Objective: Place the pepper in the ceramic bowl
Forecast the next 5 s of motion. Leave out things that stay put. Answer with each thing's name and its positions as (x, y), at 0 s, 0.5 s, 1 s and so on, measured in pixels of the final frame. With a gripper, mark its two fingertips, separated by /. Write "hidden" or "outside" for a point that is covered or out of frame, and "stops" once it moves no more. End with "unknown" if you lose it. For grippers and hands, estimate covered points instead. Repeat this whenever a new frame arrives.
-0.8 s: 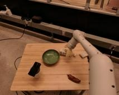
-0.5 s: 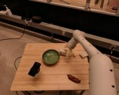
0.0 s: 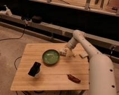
robot's right gripper: (67, 57)/(65, 49) (67, 57)/(65, 49) (67, 57)/(65, 49) (67, 57)/(65, 49) (68, 57)/(67, 49) (69, 63)/(68, 53) (69, 68)/(69, 56) (70, 68)/(71, 57) (75, 68)/(76, 58) (74, 72)/(75, 61) (74, 76)/(76, 65)

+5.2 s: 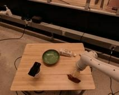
dark red pepper: (74, 79) (74, 79) (74, 79) (74, 79) (74, 79) (73, 79) (73, 78) (73, 76) (71, 67) (64, 61) (57, 55)
robot's right gripper: (74, 76)/(76, 65) (73, 79)/(75, 67) (74, 82)/(76, 70) (74, 85)/(75, 72) (73, 85)/(73, 74) (72, 83)/(72, 74) (71, 80)/(71, 75) (72, 77)/(72, 76) (69, 67)/(69, 67) (59, 58)/(59, 57) (54, 58)/(54, 54)

